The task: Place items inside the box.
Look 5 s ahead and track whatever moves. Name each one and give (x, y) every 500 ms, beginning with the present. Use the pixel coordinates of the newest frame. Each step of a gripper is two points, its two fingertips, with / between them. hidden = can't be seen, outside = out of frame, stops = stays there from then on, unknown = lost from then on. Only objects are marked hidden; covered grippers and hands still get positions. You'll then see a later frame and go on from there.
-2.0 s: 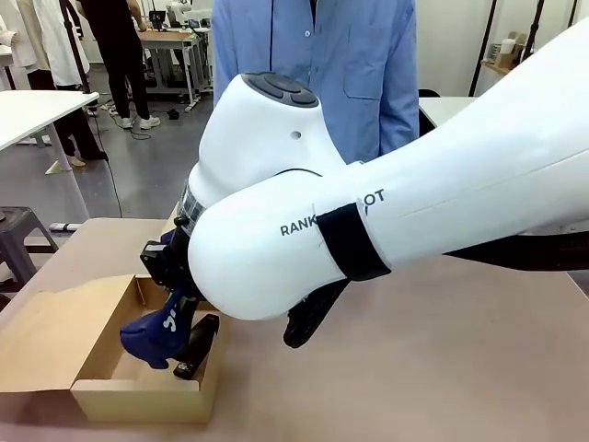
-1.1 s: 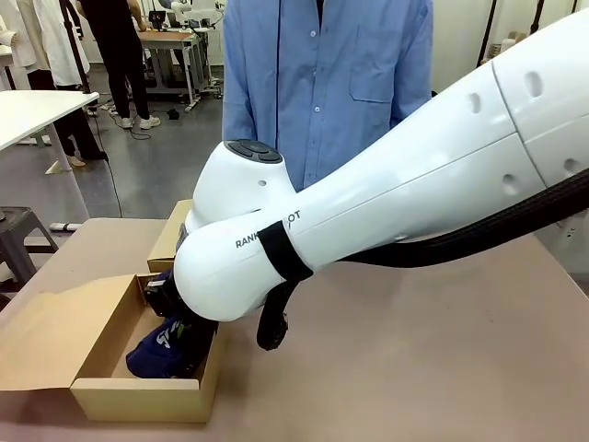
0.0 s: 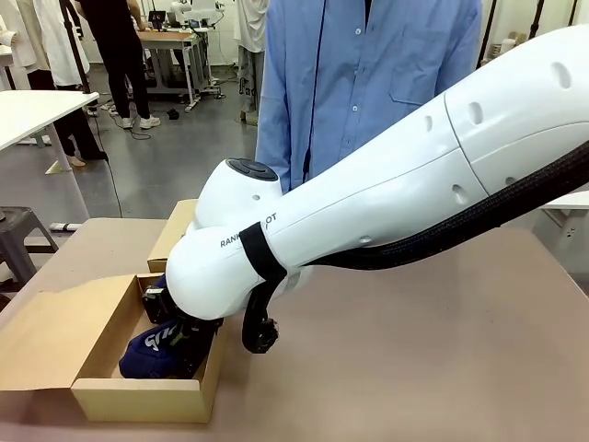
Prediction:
robot's left gripper: outside outside outside outside outside outside outside outside outside outside outside/(32, 191)
robot's right gripper: (188, 345)/(149, 331) (183, 344)/(150, 334) (183, 327)/(133, 308) (204, 276)/(147, 248) (349, 297)/(311, 249) (326, 280)/(283, 229) (504, 193)/(518, 111) outside outside stops

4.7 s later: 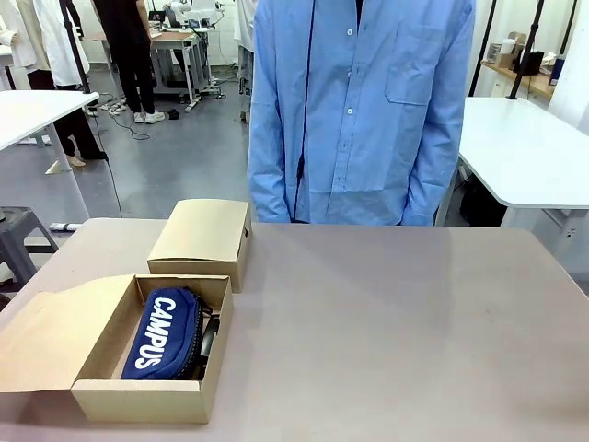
robot's left gripper: outside (72, 184)/(102, 193) (40, 271)/(62, 229) (46, 274)/(69, 234) outside/(31, 261) outside outside/(17, 322) outside/(17, 341) outside/(16, 343) outside/(4, 343) outside/(19, 340)

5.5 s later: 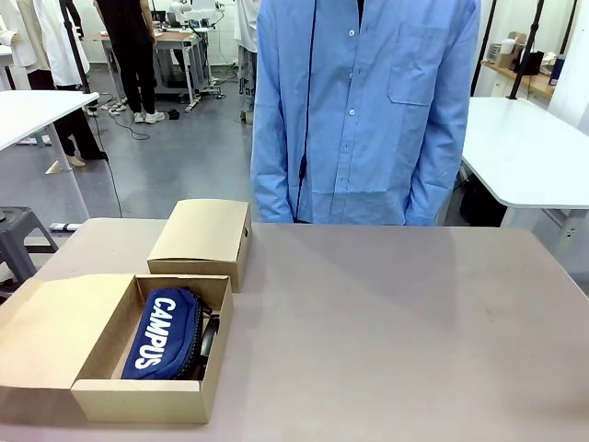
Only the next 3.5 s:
cardboard box with hinged lid: (132, 344) (140, 344) (149, 343) (156, 344) stops
robot's left gripper: outside/(31, 323) outside/(24, 268) (73, 311)/(105, 269) (148, 318)/(176, 277) (166, 342)/(191, 303) (155, 326)/(180, 287) (62, 236)/(94, 227) (4, 195)/(49, 224)

